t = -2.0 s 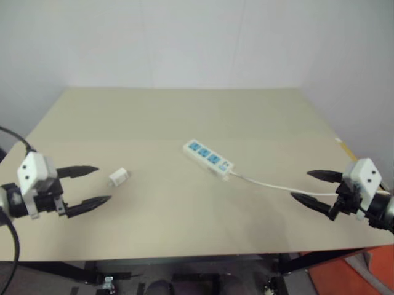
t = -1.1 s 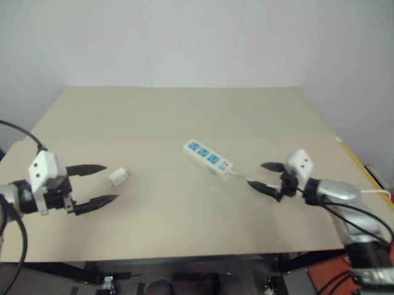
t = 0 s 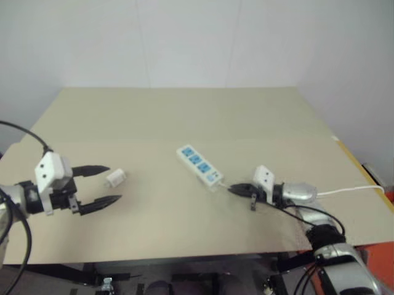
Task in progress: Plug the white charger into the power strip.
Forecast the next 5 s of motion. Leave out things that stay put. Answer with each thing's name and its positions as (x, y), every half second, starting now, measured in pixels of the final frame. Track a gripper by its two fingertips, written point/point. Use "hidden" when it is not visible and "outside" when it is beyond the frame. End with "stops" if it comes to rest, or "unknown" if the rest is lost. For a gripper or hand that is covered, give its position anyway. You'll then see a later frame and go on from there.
white power strip with blue sockets: (199, 167) (187, 184) (186, 184) (185, 185) (185, 186) (182, 189) (183, 191) (183, 198) (180, 204) (177, 211) (176, 210)
left gripper: (111, 168)/(122, 195) (113, 169)/(124, 197) (115, 168)/(125, 196) (116, 167)/(127, 195) (118, 167)/(128, 195) (119, 159)/(129, 186) (121, 150)/(131, 176) (121, 135)/(133, 160) (114, 140)/(133, 160) (107, 145)/(132, 160) (103, 156)/(128, 169)
right gripper: (230, 186)/(227, 189) (226, 187)/(223, 195) (220, 182)/(215, 197) (211, 181)/(203, 198) (203, 179)/(191, 200) (200, 181)/(191, 202) (201, 182)/(194, 204) (200, 187)/(197, 210) (197, 192)/(195, 216) (193, 197)/(193, 222) (192, 197)/(191, 221)

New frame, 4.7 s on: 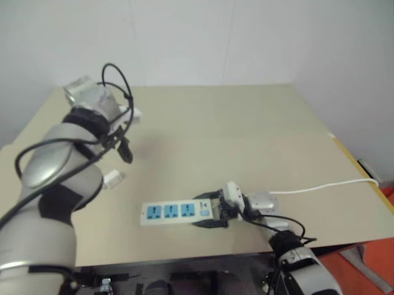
white power strip with blue sockets: (177, 212) (176, 208) (175, 206) (175, 206) (174, 205) (174, 205) stops
white charger: (111, 179) (111, 179) (111, 179) (111, 179) (111, 179) (134, 148) (166, 116) (175, 158) (181, 191) (182, 194) (182, 198)
left gripper: (104, 151)/(130, 163) (102, 159)/(126, 172) (100, 168)/(122, 181) (103, 171)/(120, 182) (106, 175)/(118, 183) (132, 142)/(141, 149) (169, 109)/(172, 114) (177, 150)/(180, 160) (183, 183)/(186, 197) (183, 187)/(186, 199) (184, 191)/(187, 203)
right gripper: (193, 199)/(192, 224) (191, 195)/(190, 220) (190, 193)/(189, 217) (190, 193)/(189, 217) (190, 192)/(188, 216) stops

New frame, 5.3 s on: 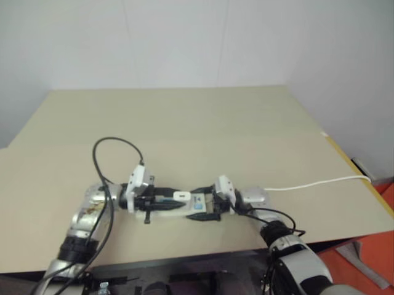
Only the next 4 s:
left gripper: (183, 192)/(186, 204) (183, 192)/(186, 204) (182, 193)/(186, 205) (182, 194)/(186, 205) (182, 195)/(186, 206) (182, 195)/(186, 207) (176, 191)/(178, 213) (149, 173)/(147, 201) (147, 170)/(143, 198)
right gripper: (188, 192)/(185, 216) (188, 192)/(185, 216) (188, 192)/(185, 216) (188, 192)/(185, 216) (188, 192)/(185, 217) (188, 192)/(185, 217) (187, 193)/(185, 217) (187, 192)/(186, 218) (201, 189)/(200, 214)

